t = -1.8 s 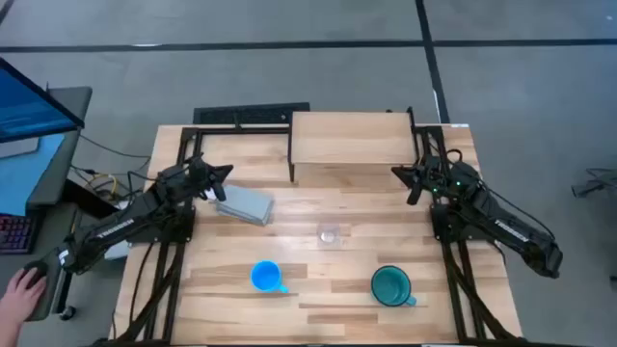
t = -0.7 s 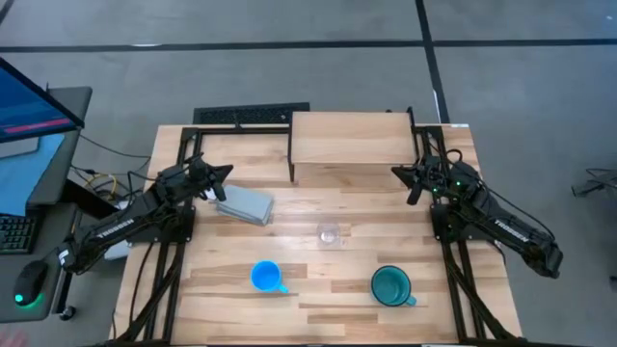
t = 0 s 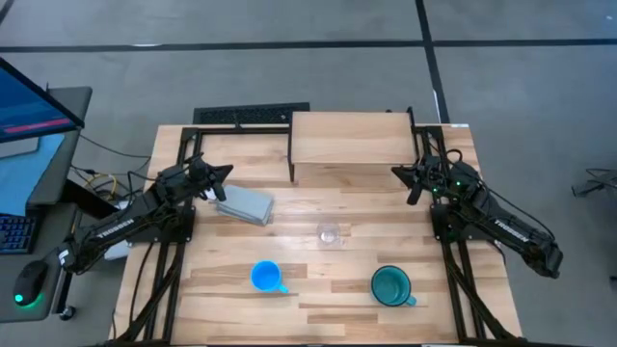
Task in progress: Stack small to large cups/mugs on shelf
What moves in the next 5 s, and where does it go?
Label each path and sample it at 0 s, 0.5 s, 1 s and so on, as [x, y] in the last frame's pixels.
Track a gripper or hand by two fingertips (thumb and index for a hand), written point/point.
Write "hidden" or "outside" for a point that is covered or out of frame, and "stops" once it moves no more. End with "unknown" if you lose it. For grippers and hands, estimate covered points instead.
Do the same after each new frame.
robot's left gripper: [234, 167]/[234, 167] [234, 167]/[234, 167] [234, 167]/[234, 167] [234, 167]/[234, 167] [234, 167]/[234, 167] [234, 167]/[234, 167] [233, 162]/[236, 166] [226, 158]/[228, 167] [249, 179]/[248, 188] [264, 187]/[263, 197] [268, 185]/[266, 194]

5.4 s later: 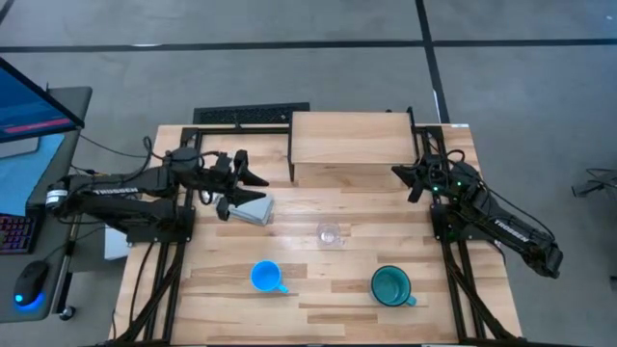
robot's left gripper: [269, 186]/[266, 196] [276, 204]/[274, 215] [277, 204]/[275, 215] [277, 202]/[276, 213] [276, 203]/[275, 213] [279, 202]/[278, 212] [307, 208]/[306, 219] [324, 228]/[321, 239] [324, 230]/[321, 240] [327, 237]/[324, 247] [328, 237]/[326, 246]
robot's right gripper: [391, 168]/[391, 167] [397, 173]/[397, 171] [413, 180]/[412, 179] [419, 182]/[416, 176] [418, 180]/[415, 173] [418, 179]/[415, 171] [408, 180]/[407, 173] [407, 181]/[406, 174] stops

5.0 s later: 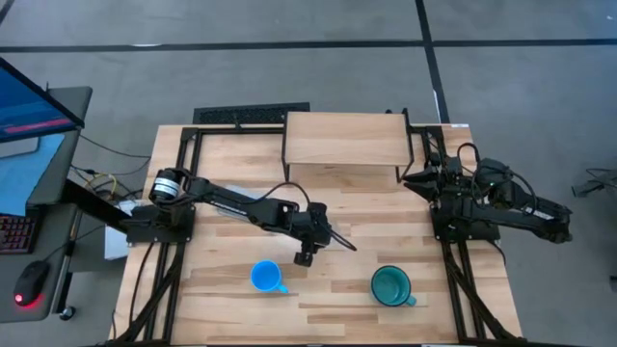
clear plastic cup: [329, 235] [329, 235] [328, 235] [328, 230] [328, 208] [324, 167] [315, 141] [308, 127] [308, 136] [306, 136] [304, 134]
human hand: outside outside outside outside outside outside outside [253, 334]/[263, 345] [263, 320]/[276, 334] [262, 314]/[277, 331] [261, 321]/[274, 336]
robot's left gripper: [328, 237]/[326, 246] [326, 239]/[325, 243] [323, 239]/[323, 243] [324, 240]/[324, 240] [330, 222]/[330, 222] [322, 172]/[322, 172] [307, 147]/[307, 147] [299, 137]/[299, 137] [298, 143]/[298, 143] [295, 141]/[295, 141] [294, 141]/[294, 141]
robot's right gripper: [404, 184]/[403, 177] [404, 184]/[403, 177] [404, 184]/[403, 177] [404, 184]/[403, 177] [403, 184]/[402, 178] [400, 188]/[400, 181] [400, 183]/[400, 177] [403, 164]/[405, 160] [404, 161]/[406, 157] [405, 159]/[407, 155] [406, 156]/[409, 153]

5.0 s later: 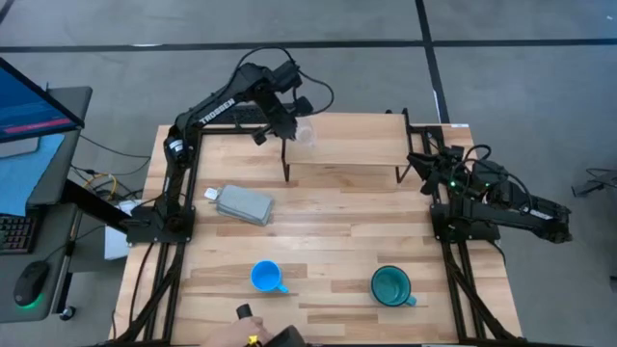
human hand: [261, 321]/[274, 336] [260, 330]/[271, 343] [259, 332]/[271, 344] [258, 332]/[271, 344] [259, 332]/[273, 344] [260, 332]/[274, 343] [260, 331]/[276, 343] [261, 328]/[285, 339] [261, 328]/[289, 338] [256, 331]/[285, 338] outside
robot's left gripper: [294, 141]/[294, 141] [293, 148]/[293, 148] [294, 151]/[294, 151] [296, 153]/[296, 153] [299, 151]/[299, 151] [301, 148]/[300, 149] [304, 145]/[301, 147] [305, 142]/[302, 145] [306, 140]/[304, 142] [304, 135]/[302, 138] [302, 120]/[300, 124]

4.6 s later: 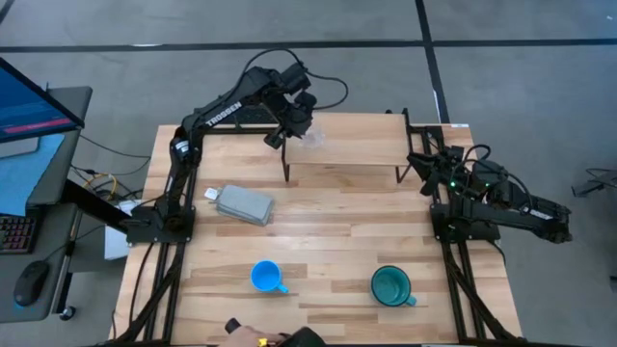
robot's left gripper: [304, 136]/[301, 138] [301, 111]/[300, 115] [291, 109]/[288, 112] [286, 115]/[283, 117] [292, 122]/[292, 122] [301, 104]/[301, 104] [275, 111]/[275, 111] [267, 134]/[267, 134] [268, 137]/[268, 137] [269, 142]/[269, 142] [268, 144]/[268, 144]
robot's right gripper: [406, 157]/[409, 153] [406, 157]/[409, 153] [406, 157]/[409, 153] [406, 157]/[409, 153] [406, 157]/[409, 153] [406, 157]/[409, 153] [406, 157]/[409, 153] [392, 158]/[394, 154] [368, 158]/[370, 154] [347, 145]/[348, 143] [333, 137]/[333, 137]

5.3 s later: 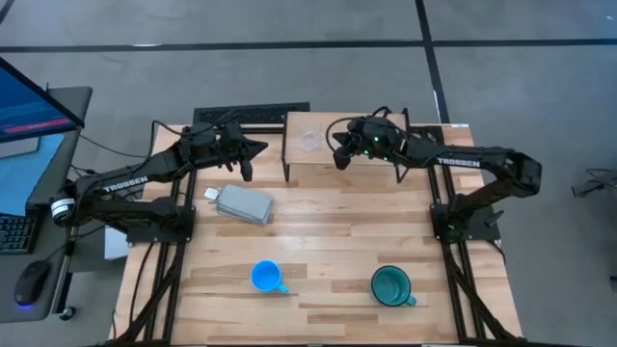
robot's right gripper: [332, 135]/[332, 135] [330, 137]/[330, 136] [329, 135]/[329, 135] [319, 140]/[319, 140] [313, 145]/[313, 145] [311, 150]/[311, 150] [308, 149]/[308, 149] [308, 151]/[308, 151] [307, 151]/[307, 150] [312, 150]/[312, 150] [335, 182]/[335, 179]

